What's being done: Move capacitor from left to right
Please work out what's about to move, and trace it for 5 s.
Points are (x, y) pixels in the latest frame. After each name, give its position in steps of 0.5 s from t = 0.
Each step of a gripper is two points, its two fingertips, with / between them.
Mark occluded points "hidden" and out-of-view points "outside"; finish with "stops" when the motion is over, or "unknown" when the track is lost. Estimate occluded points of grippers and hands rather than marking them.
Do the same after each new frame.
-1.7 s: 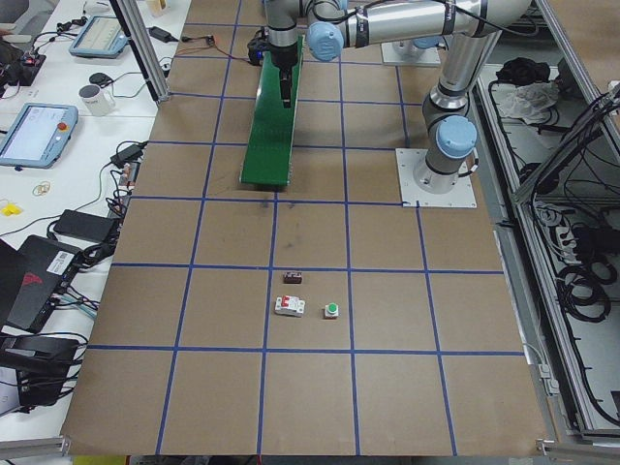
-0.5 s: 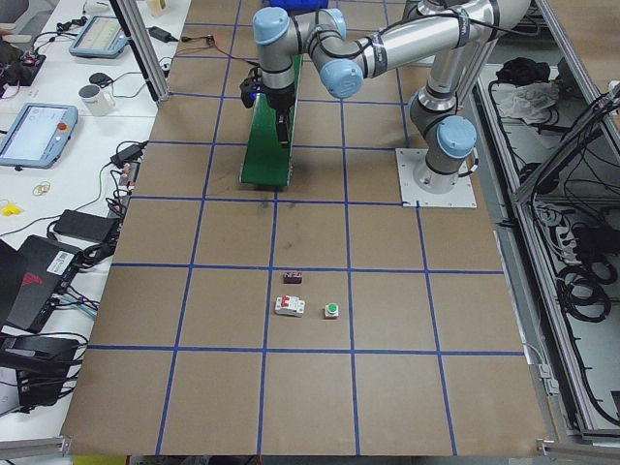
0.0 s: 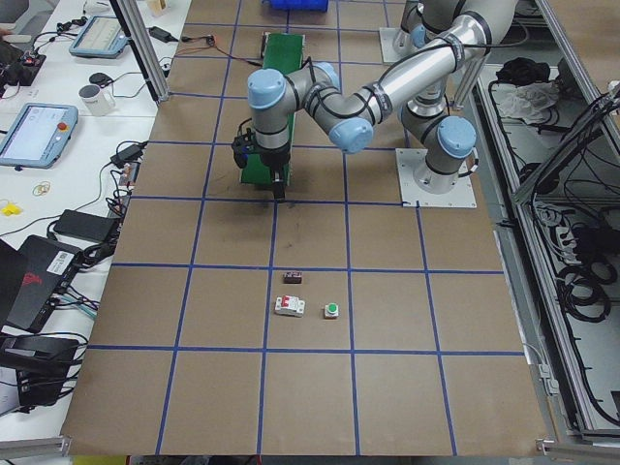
dark brown capacitor: (293, 278) (293, 278) (293, 278) (293, 278) (293, 278) (293, 278) (293, 278) (291, 274) (276, 227) (260, 181) (252, 153)
robot's left gripper: (281, 205)/(279, 181) (279, 250)/(277, 226) (284, 269)/(281, 247) (290, 276)/(287, 256) (294, 280)/(291, 261) (297, 282)/(294, 265) (297, 282)/(295, 267) (297, 278)/(297, 269) (265, 215)/(268, 207) (253, 159)/(256, 152) (257, 163)/(259, 156)

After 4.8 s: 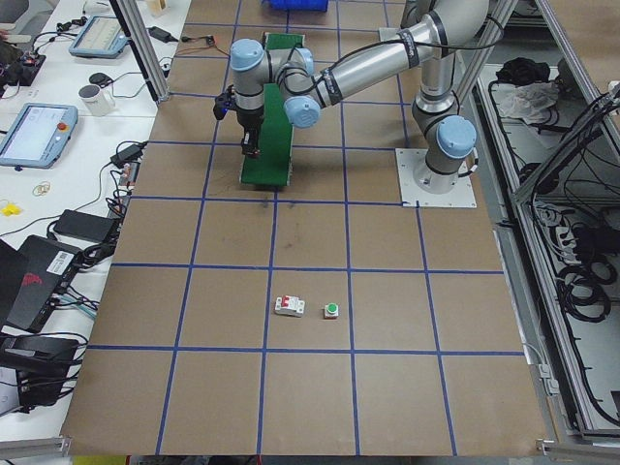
dark brown capacitor: (251, 152) (254, 155) (257, 159) (259, 157) (262, 146) (263, 138) (264, 129) (266, 119) (268, 109) (269, 101) (270, 93)
robot's left gripper: (256, 159)/(258, 153) (260, 168)/(261, 161) (265, 166)/(264, 155) (274, 140)/(273, 121) (289, 120)/(287, 100) stops
robot's right gripper: outside outside outside outside outside (278, 6)/outside (267, 20)/(269, 9) (271, 32)/(273, 25) (272, 34)/(275, 26) (275, 36)/(275, 28) (278, 39)/(277, 31)

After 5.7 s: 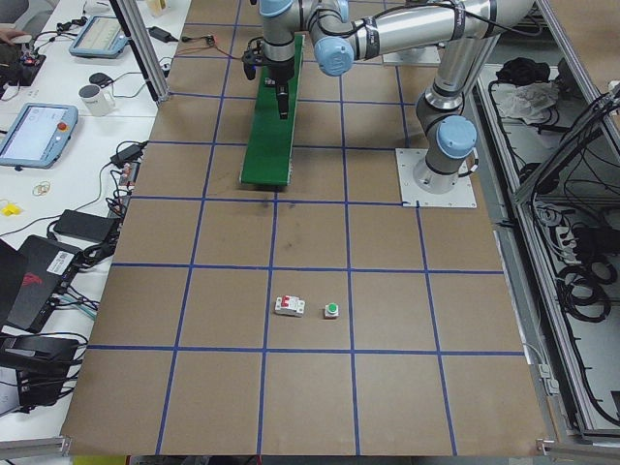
robot's right gripper: (279, 44)/(279, 35) (277, 44)/(279, 36) (276, 45)/(279, 36) (275, 47)/(278, 38) (276, 50)/(279, 40) (278, 53)/(279, 43) (279, 47)/(279, 42) (270, 16)/(271, 11) outside outside outside

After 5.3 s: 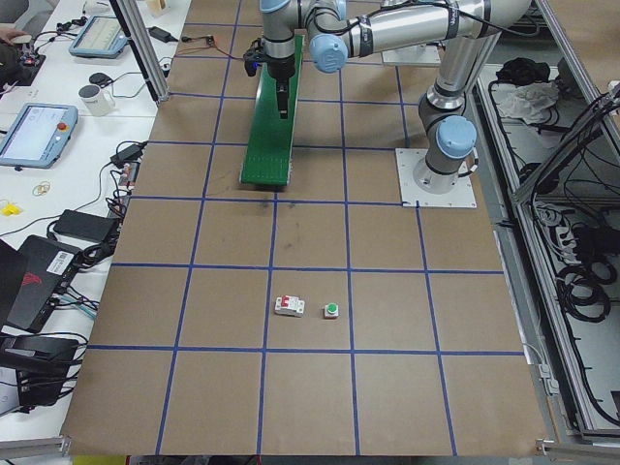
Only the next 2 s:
robot's left gripper: (286, 119)/(286, 101) (285, 117)/(286, 99) (286, 111)/(287, 93) (287, 104)/(289, 85) (287, 104)/(289, 85)
robot's right gripper: outside outside outside outside (304, 3)/outside

